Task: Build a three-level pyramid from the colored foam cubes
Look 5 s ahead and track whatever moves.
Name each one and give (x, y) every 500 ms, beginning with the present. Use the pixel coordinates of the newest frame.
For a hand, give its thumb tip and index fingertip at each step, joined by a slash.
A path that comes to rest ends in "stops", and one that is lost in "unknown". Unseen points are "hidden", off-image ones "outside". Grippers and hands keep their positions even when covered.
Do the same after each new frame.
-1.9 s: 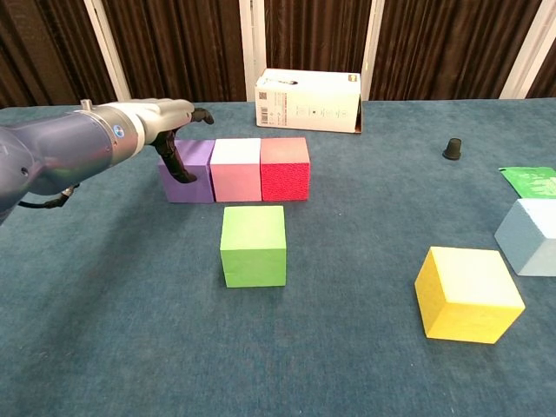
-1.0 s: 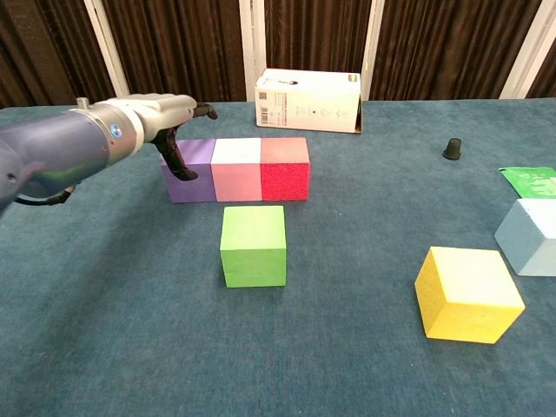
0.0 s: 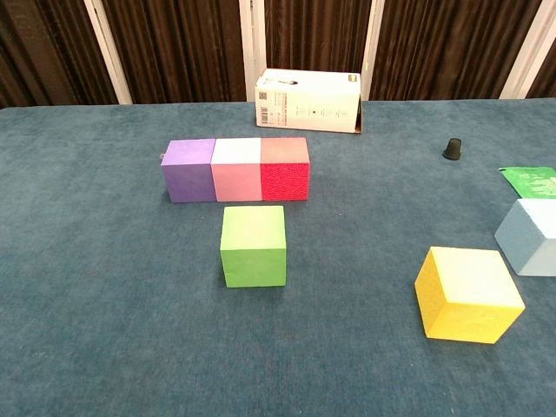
light blue foam cube: (539, 236) (539, 236) (539, 236) (539, 236) (539, 236) (539, 236) (537, 235) (537, 235) (536, 235) (534, 213) (502, 149)
right robot hand: outside outside (554, 217)/(528, 131) (554, 228)/(531, 145) (554, 240)/(532, 167) (554, 244)/(531, 183) (554, 244)/(528, 189) (554, 245)/(530, 198) (554, 244)/(531, 201) (554, 224)/(532, 177) (517, 156)/(491, 110)

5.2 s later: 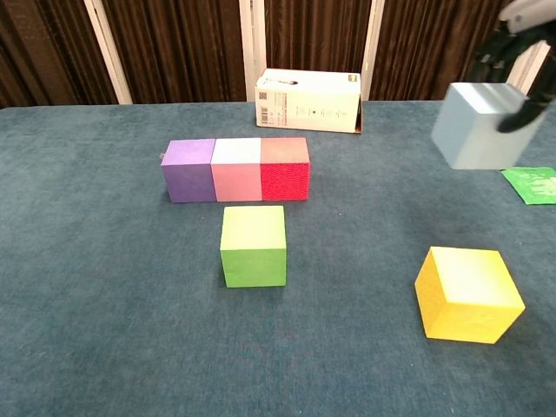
light blue foam cube: (488, 125) (363, 90) (312, 102) (289, 112) (274, 120) (264, 121) (254, 122) (254, 125) stops
right robot hand: (500, 129)/(474, 85) (366, 90)/(352, 53) (312, 103)/(304, 67) (289, 115)/(284, 79) (273, 123)/(269, 87) (263, 125)/(260, 88) (254, 128)/(252, 90) (254, 130)/(251, 93) stops

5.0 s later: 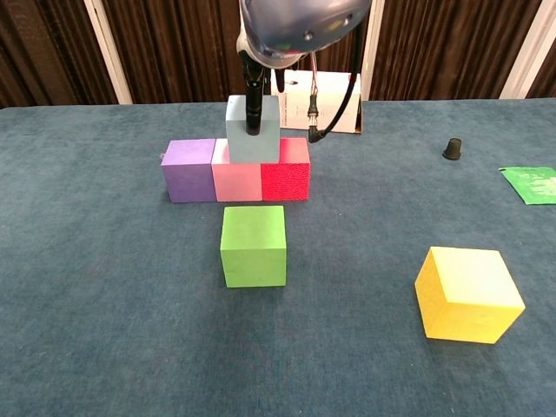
right robot hand: (253, 134)/(250, 96) (252, 131)/(249, 95) (253, 129)/(251, 93) (253, 130)/(251, 94) (251, 131)/(248, 95) (248, 130)/(245, 95) (248, 131)/(245, 96) (246, 133)/(242, 95) (238, 135)/(235, 94) (231, 137)/(228, 94) (229, 137)/(227, 93)

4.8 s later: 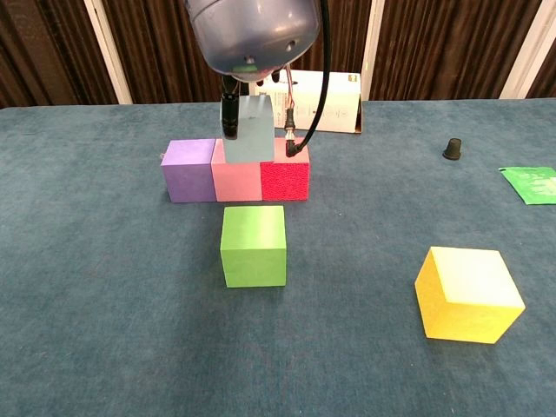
left robot hand: outside outside outside outside outside outside outside outside (13, 201)/(85, 102) (92, 237)/(149, 144) (168, 258)/(214, 168)
right robot hand: (230, 138)/(228, 94) (227, 136)/(225, 93) (228, 138)/(226, 94) (231, 130)/(227, 81) (286, 83)/(281, 26) (472, 30)/(480, 0) outside outside outside outside outside

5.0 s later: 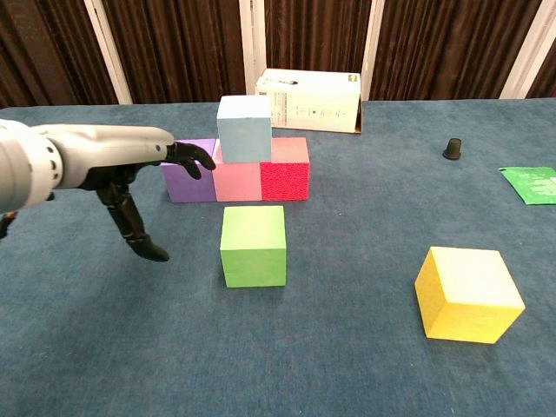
green foam cube: (254, 247) (254, 247) (253, 246) (252, 243) (242, 236) (201, 209) (105, 111) (89, 74) (113, 81) (129, 92) (144, 102)
left robot hand: (168, 258)/(214, 168) (211, 261)/(243, 184) (233, 259)/(258, 195) (239, 257)/(261, 203) (231, 249)/(255, 198) (184, 220)/(216, 166) (81, 119)/(117, 63) (68, 76)/(100, 32) (94, 81)/(126, 45) (113, 92)/(141, 58) (130, 102)/(154, 69)

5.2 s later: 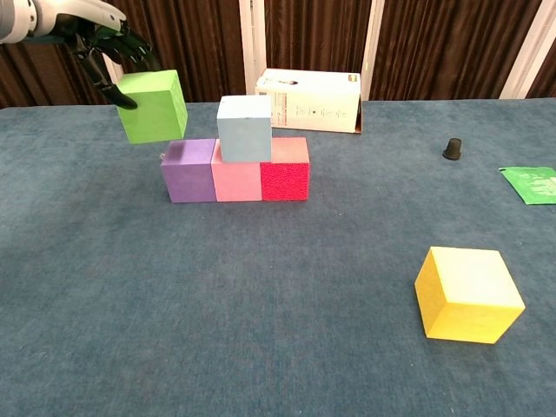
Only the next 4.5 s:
green foam cube: (150, 106) (156, 110) (174, 117) (181, 119) (183, 121) (187, 123) (191, 125) stops
left robot hand: (136, 106)/(159, 73) (142, 110)/(165, 77) (160, 119)/(182, 85) (168, 120)/(190, 86) (170, 122)/(192, 89) (175, 125)/(198, 91) (180, 127)/(203, 93) (182, 127)/(204, 93) (182, 130)/(204, 95) (180, 131)/(204, 95)

